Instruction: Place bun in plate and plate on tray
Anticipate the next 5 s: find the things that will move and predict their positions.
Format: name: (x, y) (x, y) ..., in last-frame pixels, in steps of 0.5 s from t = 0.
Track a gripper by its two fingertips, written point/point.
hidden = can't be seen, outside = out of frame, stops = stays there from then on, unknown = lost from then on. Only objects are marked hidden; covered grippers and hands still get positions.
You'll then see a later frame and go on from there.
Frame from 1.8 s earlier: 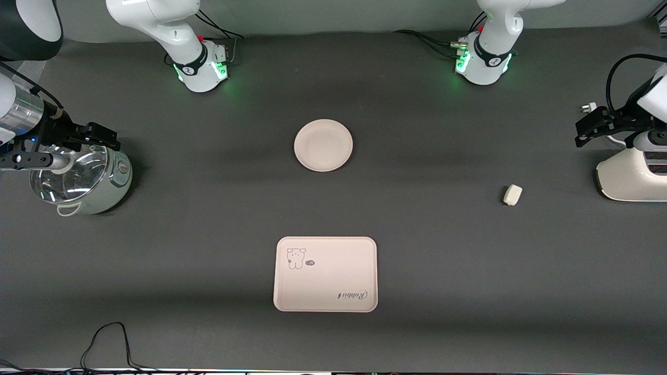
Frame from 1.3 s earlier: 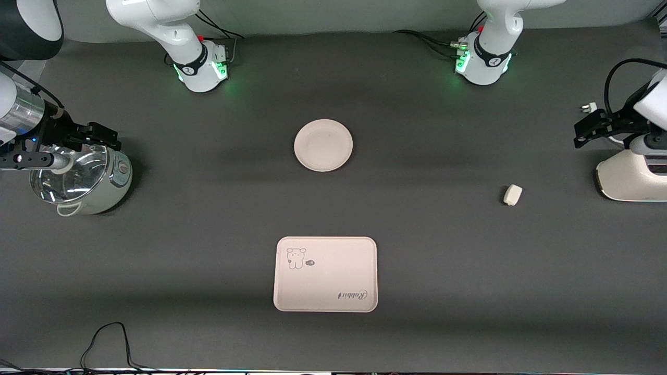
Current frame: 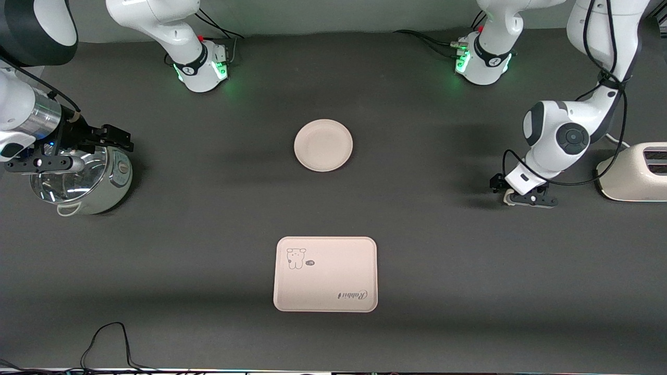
small white bun: (513, 195) (506, 195) (497, 193) (406, 152) (339, 130) (321, 139) (318, 138) stops
robot's left gripper: (495, 191)/(521, 194) (502, 194)/(512, 195) (492, 191)/(501, 191) (396, 142)/(405, 142) (326, 125)/(335, 125) (313, 138)/(322, 137) (309, 137)/(321, 135) (309, 144)/(334, 140) (352, 159)/(381, 156) (412, 173)/(448, 172) (485, 172)/(528, 174)
robot's right gripper: (95, 150)/(130, 148) (117, 162)/(150, 160) (162, 187)/(188, 188) (167, 194)/(192, 194) (168, 184)/(191, 186) (188, 179)/(209, 177) (216, 175)/(234, 175) (240, 172)/(256, 173) (259, 172)/(275, 176) (276, 166)/(293, 170) (288, 153)/(306, 155)

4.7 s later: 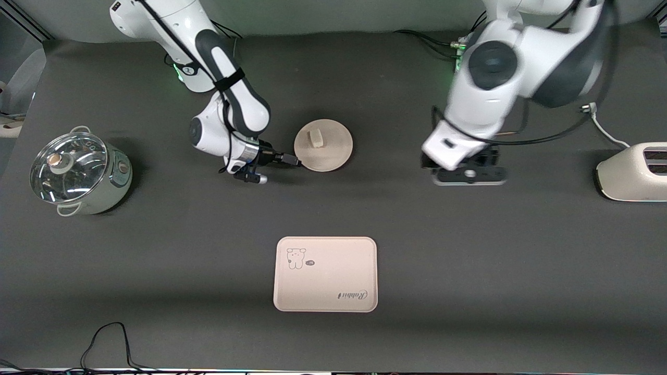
small white bun: (316, 138) (316, 138) (316, 138) (321, 158) (319, 167) (312, 183) (305, 227) (296, 273) (305, 275) (315, 276) (324, 273)
round beige plate: (323, 145) (323, 145) (323, 145) (326, 158) (318, 172) (311, 188) (305, 230) (302, 274) (310, 276) (319, 277) (321, 277)
robot's left gripper: (436, 171)/(475, 170) (517, 170)/(562, 173) (556, 165)/(603, 168) (555, 161)/(599, 163) (567, 147)/(610, 148) (573, 142)/(618, 143) (576, 143)/(621, 143) (580, 143)/(625, 143) (583, 144)/(628, 143) (577, 143)/(623, 143) (577, 141)/(622, 141)
robot's right gripper: (281, 161)/(299, 164) (289, 150)/(308, 153) (292, 152)/(305, 153) (300, 153)/(302, 153) (292, 164)/(293, 164) (282, 180)/(283, 180) (272, 220)/(274, 220) (273, 261)/(274, 261) (287, 268)/(288, 268) (294, 266)/(295, 266) (293, 260)/(300, 264)

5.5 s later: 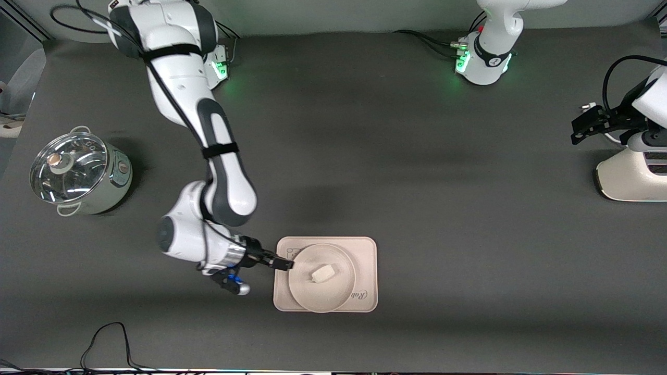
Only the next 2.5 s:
robot's right gripper: (269, 255)/(289, 265) (188, 231)/(219, 236) (100, 195)/(137, 197) (70, 168)/(106, 170) (74, 144)/(111, 142) (69, 144)/(106, 143)

